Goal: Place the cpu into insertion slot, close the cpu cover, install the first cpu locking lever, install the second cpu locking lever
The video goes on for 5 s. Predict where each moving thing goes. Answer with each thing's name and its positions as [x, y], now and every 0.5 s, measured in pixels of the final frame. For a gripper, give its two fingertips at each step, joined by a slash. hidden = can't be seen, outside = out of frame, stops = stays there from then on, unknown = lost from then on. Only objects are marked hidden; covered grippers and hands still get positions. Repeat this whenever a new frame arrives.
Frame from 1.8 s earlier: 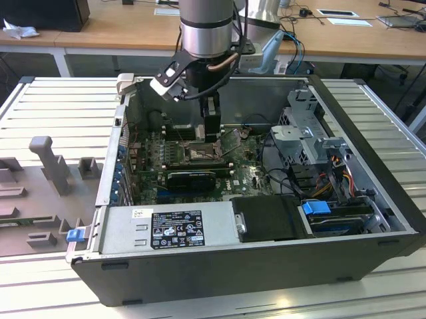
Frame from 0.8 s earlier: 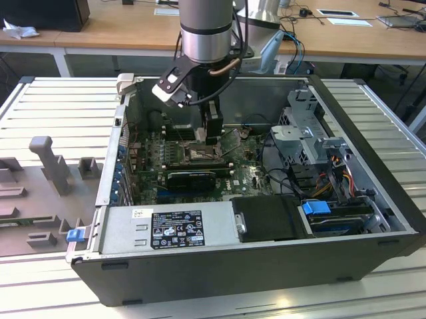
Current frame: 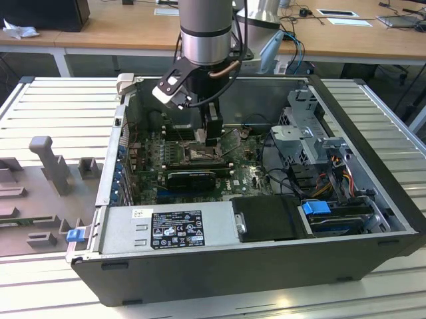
square silver CPU: [209, 138] [208, 140] [208, 142] [207, 143] [206, 144] [205, 144] [204, 144] [203, 145] stops
gripper: [211, 146]/[207, 131] [211, 148]/[207, 134] [210, 150]/[207, 136] [209, 151]/[207, 137] [208, 152]/[205, 138] [207, 152]/[204, 138] [205, 152]/[203, 138] [204, 153]/[202, 139] [203, 154]/[201, 140] [203, 154]/[201, 141] [202, 157]/[201, 144]

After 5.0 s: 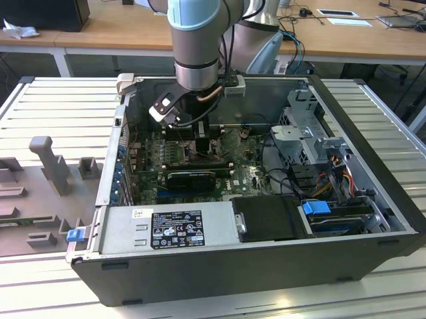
gripper: [202, 157]/[201, 144] [203, 159]/[202, 146] [203, 160]/[201, 147] [203, 161]/[201, 145] [203, 160]/[202, 144] [203, 160]/[202, 144] [203, 158]/[202, 142] [203, 155]/[202, 142] [203, 151]/[203, 147] [203, 148]/[203, 148] [203, 147]/[203, 147]

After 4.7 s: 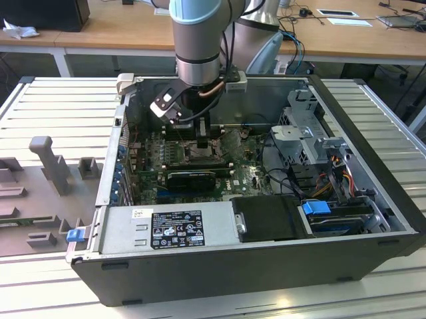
gripper: [203, 148]/[203, 148] [203, 146]/[203, 146] [204, 145]/[204, 145] [204, 145]/[204, 144] [204, 144]/[204, 144] [204, 143]/[204, 143] [204, 142]/[204, 142] [205, 141]/[205, 141] [205, 141]/[205, 141] [206, 137]/[206, 137] [206, 135]/[206, 135]

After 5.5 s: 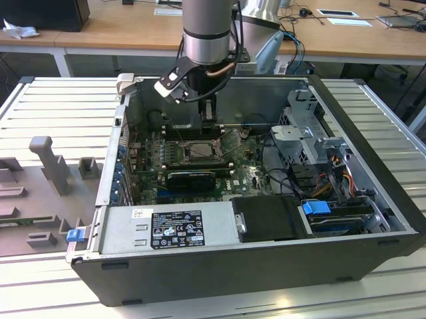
gripper: [207, 134]/[207, 134] [208, 134]/[208, 133] [209, 132]/[209, 132] [211, 132]/[211, 132] [212, 130]/[212, 130] [215, 129]/[215, 128] [216, 127]/[216, 127] [221, 127]/[220, 127] [226, 127]/[226, 127] [232, 127]/[232, 127] [234, 128]/[234, 128]

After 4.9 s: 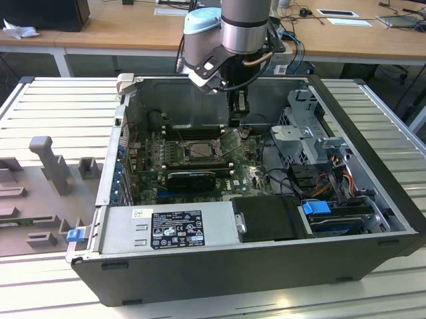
gripper: [234, 127]/[234, 127] [237, 130]/[237, 130] [241, 131]/[241, 130] [243, 131]/[243, 131] [246, 131]/[246, 131] [248, 132]/[247, 132] [248, 134]/[248, 134] [248, 137]/[248, 136] [247, 138]/[247, 138] [241, 138]/[241, 138] [238, 138]/[238, 138]

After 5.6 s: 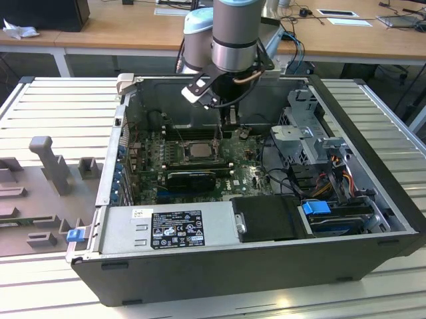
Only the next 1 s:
metal CPU socket cover: [216, 140] [208, 145] [201, 150]
gripper: [225, 138]/[225, 138] [215, 140]/[215, 140] [213, 143]/[213, 143]

